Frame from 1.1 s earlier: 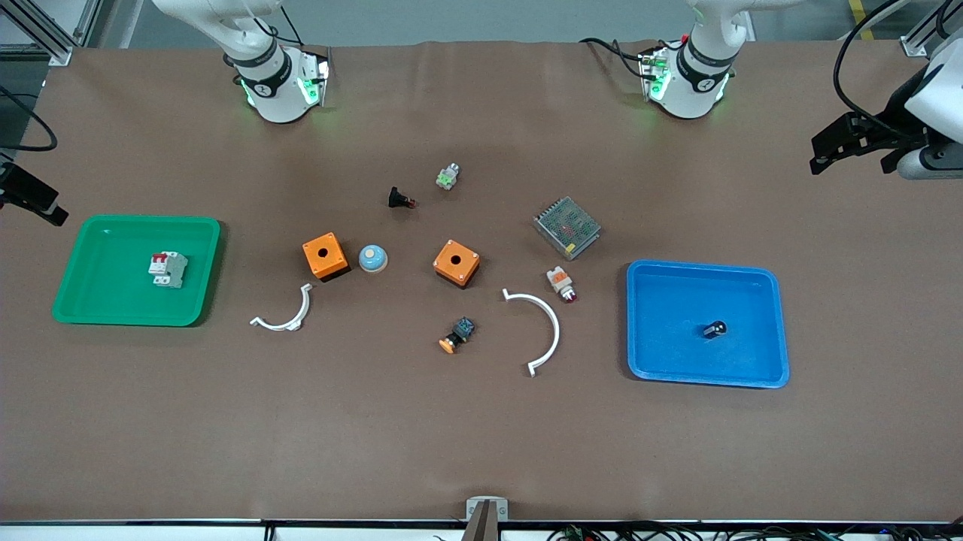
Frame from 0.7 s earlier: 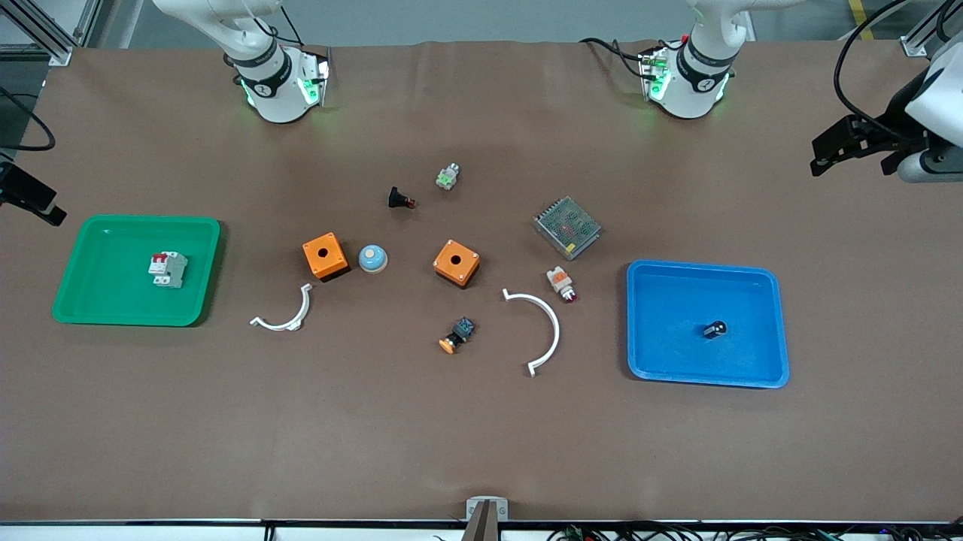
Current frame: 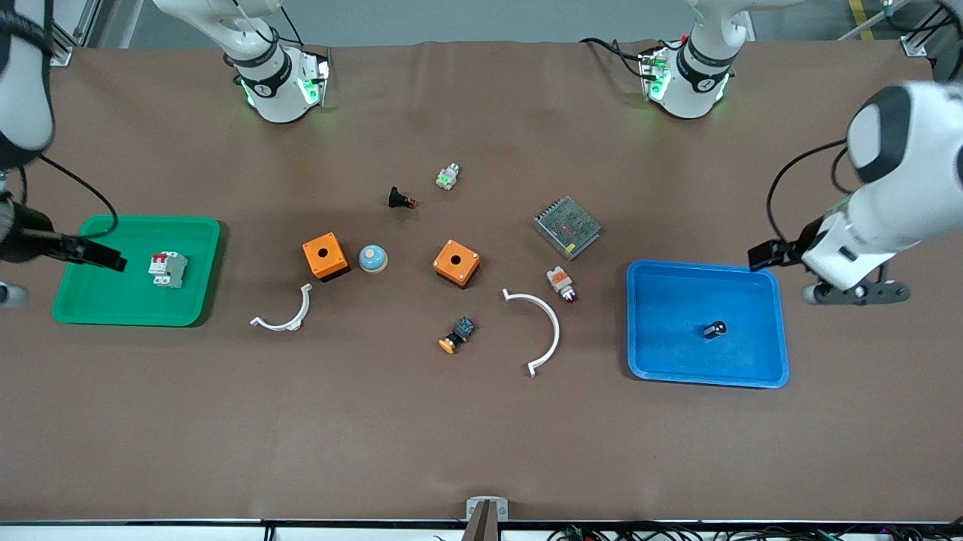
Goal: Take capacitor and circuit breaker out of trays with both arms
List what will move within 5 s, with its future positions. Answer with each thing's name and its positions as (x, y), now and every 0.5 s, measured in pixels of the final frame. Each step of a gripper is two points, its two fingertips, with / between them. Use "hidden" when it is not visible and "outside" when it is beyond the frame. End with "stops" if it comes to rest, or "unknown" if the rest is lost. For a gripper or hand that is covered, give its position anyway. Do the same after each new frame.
white and red circuit breaker: (167, 269) (167, 269) (167, 269) (166, 270) (169, 281) (230, 305) (312, 330) stops
small black capacitor: (713, 329) (713, 329) (713, 329) (713, 329) (709, 316) hidden hidden hidden hidden hidden (504, 216)
robot's left gripper: (754, 266)/(805, 265) (718, 316)/(756, 315) (705, 333)/(731, 331) (709, 334)/(722, 333) (709, 327)/(723, 326) (646, 280)/(661, 280) (550, 236)/(564, 232) (506, 216)/(519, 210) (499, 221)/(510, 214) (494, 237)/(520, 220) (597, 286)/(637, 260)
robot's right gripper: (69, 255)/(121, 265) (102, 268)/(144, 273) (141, 271)/(179, 273) (156, 274)/(174, 274) (155, 282)/(171, 283) (234, 311)/(249, 318) (304, 333)/(318, 341) (287, 332)/(314, 349) (142, 302)/(183, 315) (49, 254)/(97, 259) outside/(56, 238)

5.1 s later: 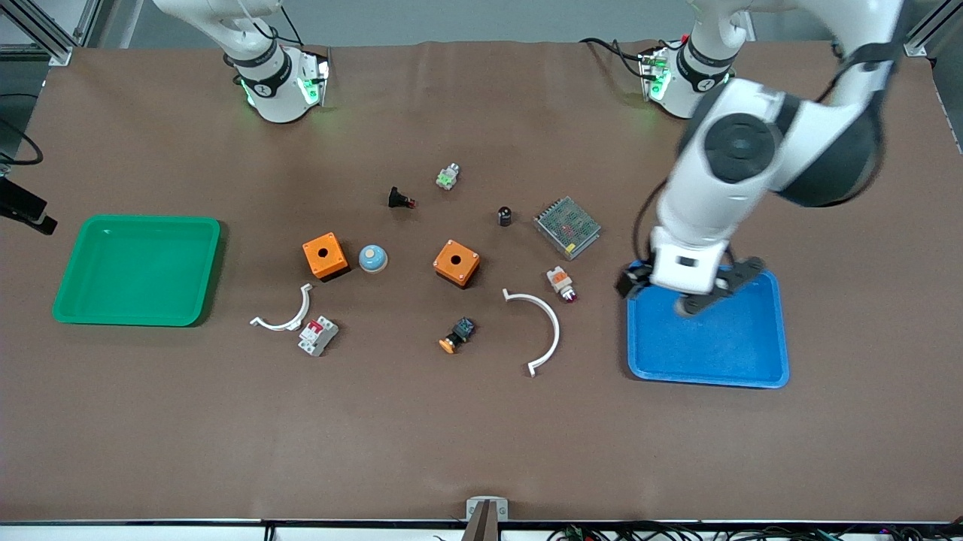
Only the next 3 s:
robot's left gripper: (632, 294)/(676, 269) (781, 274)/(842, 260) (828, 215)/(893, 209) (830, 186)/(895, 183) (823, 187)/(888, 184) (789, 179)/(854, 181) unknown

